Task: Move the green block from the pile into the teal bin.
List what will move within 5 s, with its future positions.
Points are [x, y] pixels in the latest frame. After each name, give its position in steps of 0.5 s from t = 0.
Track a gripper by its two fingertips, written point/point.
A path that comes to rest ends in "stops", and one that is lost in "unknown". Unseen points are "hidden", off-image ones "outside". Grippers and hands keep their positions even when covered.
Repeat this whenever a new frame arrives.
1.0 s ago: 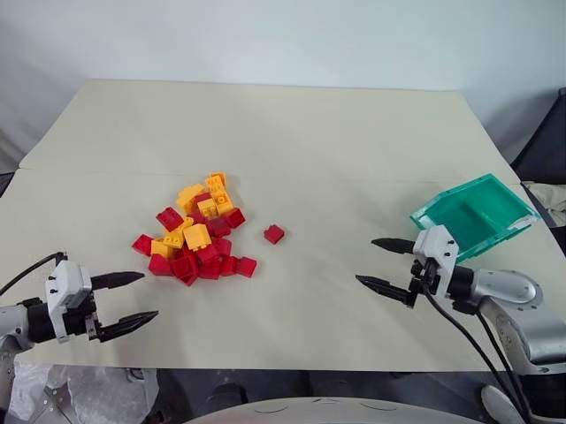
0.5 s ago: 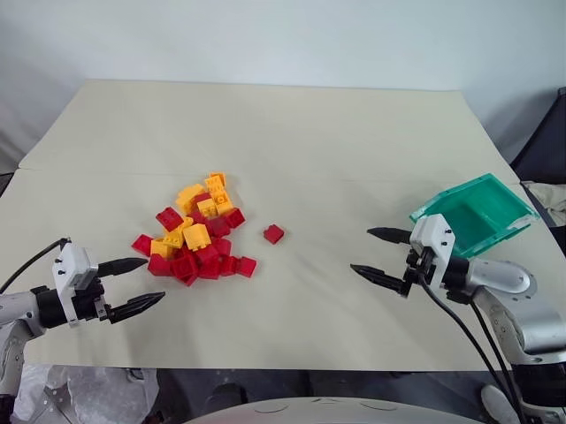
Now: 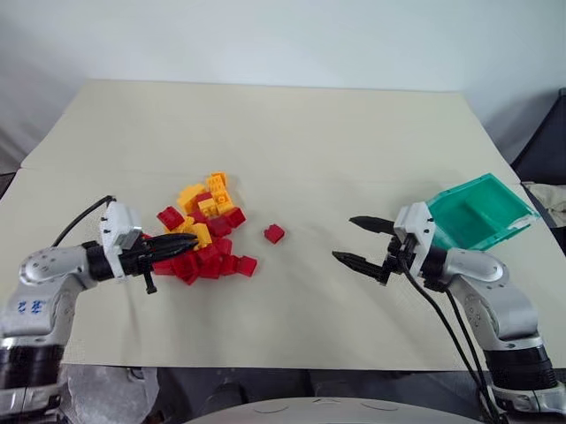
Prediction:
green block: hidden [182, 232] [188, 230] [205, 233] [213, 237] [215, 236] [212, 236] [226, 233] [284, 225] [330, 246] [336, 267]
square yellow block: [197, 236] [198, 229] [202, 230] [230, 230] [251, 229] [253, 229] [250, 229] [252, 228] [256, 228] hidden [256, 225]
red block: [170, 219] hidden [62, 216] [62, 222] [58, 224] [61, 222] [55, 223] [60, 221] [66, 219] stops
long yellow block: [180, 231] [160, 223] [167, 212] [168, 210] [164, 211] [166, 210] [160, 209] [165, 208] [170, 207] [172, 208] hidden
left gripper: [197, 236]/[199, 242] [177, 222]/[176, 225] [182, 225]/[181, 228] [184, 227]/[188, 236] [167, 228]/[178, 247] [182, 219]/[205, 250] [211, 221]/[227, 250] [225, 222]/[239, 244] [282, 216]/[291, 238] [326, 227]/[328, 252] [294, 196]/[297, 237]
right gripper: [348, 219]/[332, 253] [340, 214]/[321, 247] [319, 216]/[308, 256] [316, 217]/[307, 258] [318, 217]/[309, 258] [322, 214]/[311, 254] [325, 217]/[312, 256] [333, 216]/[318, 254] [372, 220]/[353, 255] [414, 228]/[391, 259] [424, 233]/[401, 267]

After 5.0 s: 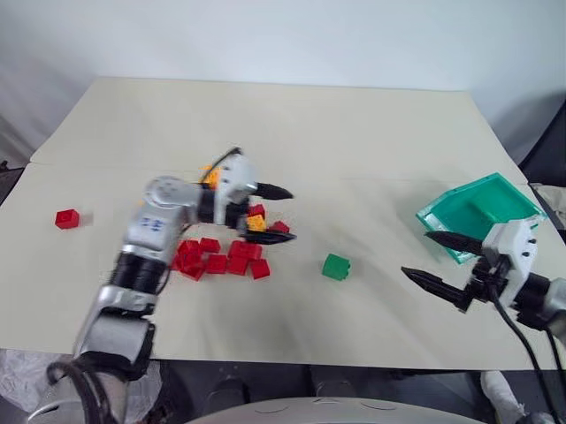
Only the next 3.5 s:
green block: [336, 267] [333, 265] [334, 267] [332, 264] [443, 221] [483, 206] [458, 215] hidden
left gripper: [294, 196]/[297, 237] [230, 225]/[232, 266] [213, 233]/[217, 277] [210, 233]/[214, 278] [238, 216]/[243, 260] [259, 203]/[263, 246] [231, 203]/[240, 244] [186, 208]/[203, 247]
right gripper: [424, 233]/[401, 267] [467, 250]/[440, 285] [330, 245]/[316, 280] [329, 252]/[318, 273] [440, 211]/[424, 225] [487, 189]/[472, 199] [442, 192]/[423, 213] [395, 196]/[378, 235]

